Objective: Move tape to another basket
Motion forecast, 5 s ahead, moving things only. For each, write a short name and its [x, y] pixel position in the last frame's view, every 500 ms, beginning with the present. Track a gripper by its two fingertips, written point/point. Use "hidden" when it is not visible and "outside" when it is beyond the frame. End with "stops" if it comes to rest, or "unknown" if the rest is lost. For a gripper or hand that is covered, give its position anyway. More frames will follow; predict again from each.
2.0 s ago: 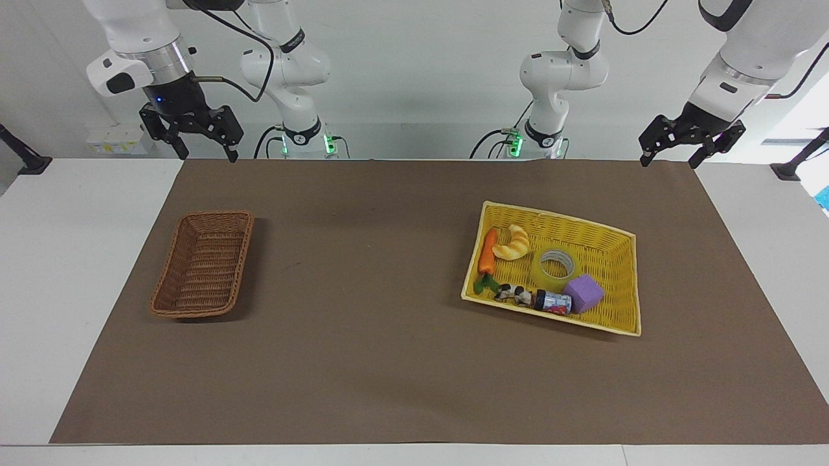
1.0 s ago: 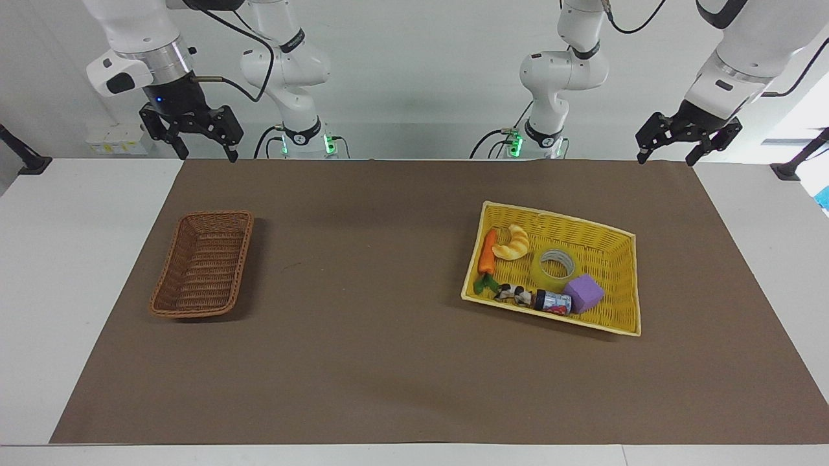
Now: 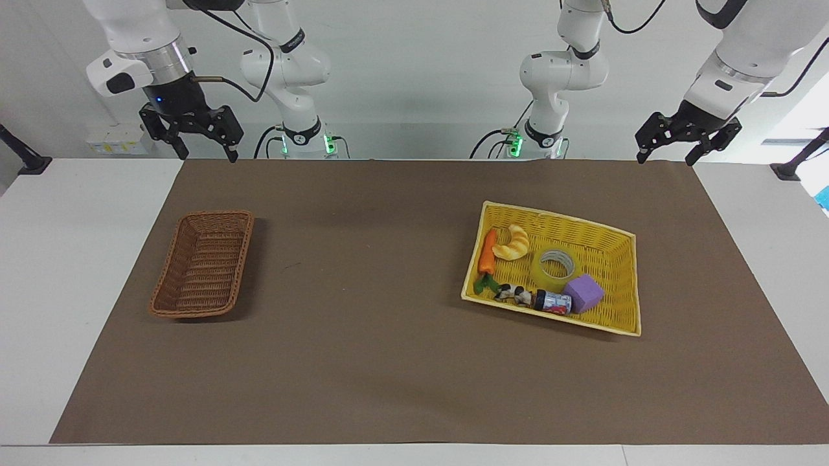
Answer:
yellow tape roll: [553, 269] [553, 269] [553, 269] [553, 269] [553, 269] [553, 269] [553, 269] [553, 269] [553, 269] [557, 266] [567, 255]
robot's left gripper: [642, 160]/[688, 162] [642, 160]/[688, 162] [644, 160]/[689, 161] [659, 160]/[705, 163] [673, 161]/[719, 165] [631, 190]/[675, 197] [585, 217]/[625, 225] [555, 251]/[591, 255] [555, 262]/[591, 265] [563, 267]/[575, 267] [581, 257]/[590, 257]

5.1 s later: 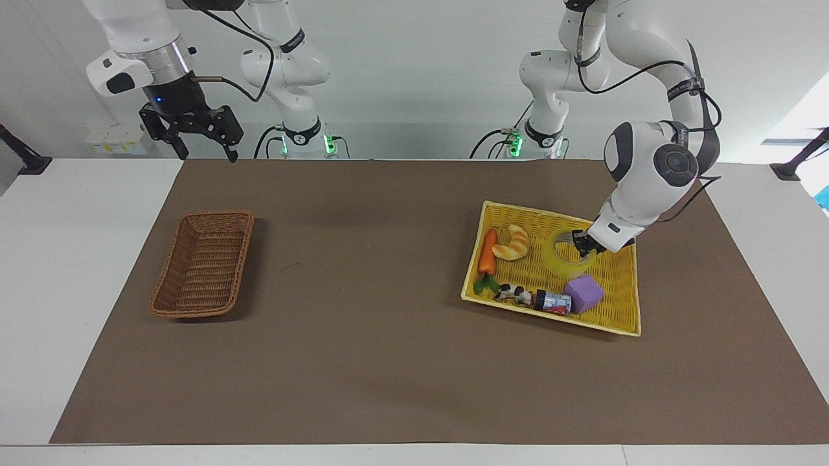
yellow tape roll: [569, 254] [587, 227] [583, 198] [531, 172] [456, 173] [402, 170] [371, 165] [359, 168] [359, 171] [315, 172] [253, 194]
robot's left gripper: [583, 255]/[592, 256] [602, 230]/[611, 230] [600, 200]/[610, 200] [548, 175]/[557, 175] [472, 179]/[481, 182] [410, 178]/[418, 181] [382, 167]/[390, 168] [371, 170]/[379, 171] [381, 156]/[408, 161] [450, 179]/[478, 174] [549, 195]/[578, 191]
robot's right gripper: [186, 156]/[232, 159] [186, 156]/[232, 159] [186, 156]/[232, 159] [191, 157]/[238, 158] [262, 158]/[306, 148] [320, 165]/[358, 152] [330, 173]/[365, 160] [337, 171]/[359, 162] [337, 175]/[358, 166] [305, 180]/[307, 179] [240, 204]/[242, 204]

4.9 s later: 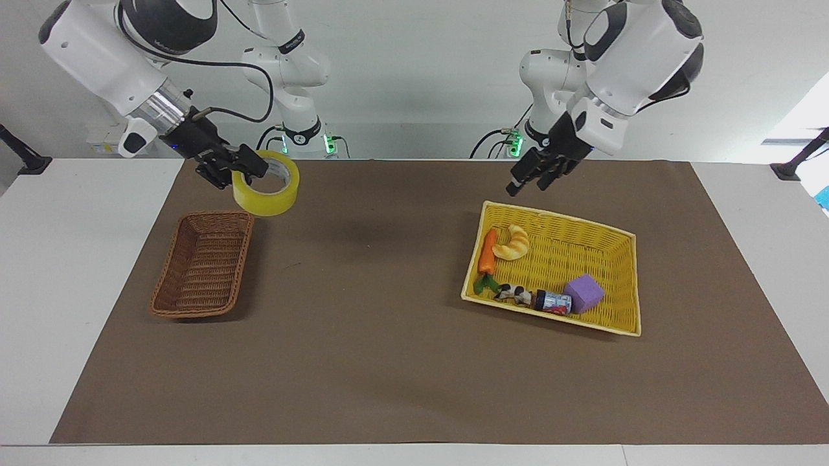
yellow tape roll: [266, 183] [220, 222] [197, 240] [199, 252] [205, 261] [202, 265] stops
robot's left gripper: [516, 194]/[544, 189] [608, 195]/[641, 192] [643, 194]/[687, 194] [649, 187]/[695, 187] [647, 175]/[694, 175] [644, 169]/[691, 169] [647, 167]/[693, 167] stops
robot's right gripper: [256, 192]/[258, 191] [204, 241]/[206, 240] [186, 246]/[188, 246] [191, 261]/[193, 260] [192, 266]/[204, 261] [177, 267]/[206, 255] [155, 264]/[189, 252] [167, 254]/[206, 245] [211, 227]/[253, 224] [256, 205]/[297, 208] [208, 151]/[251, 154]

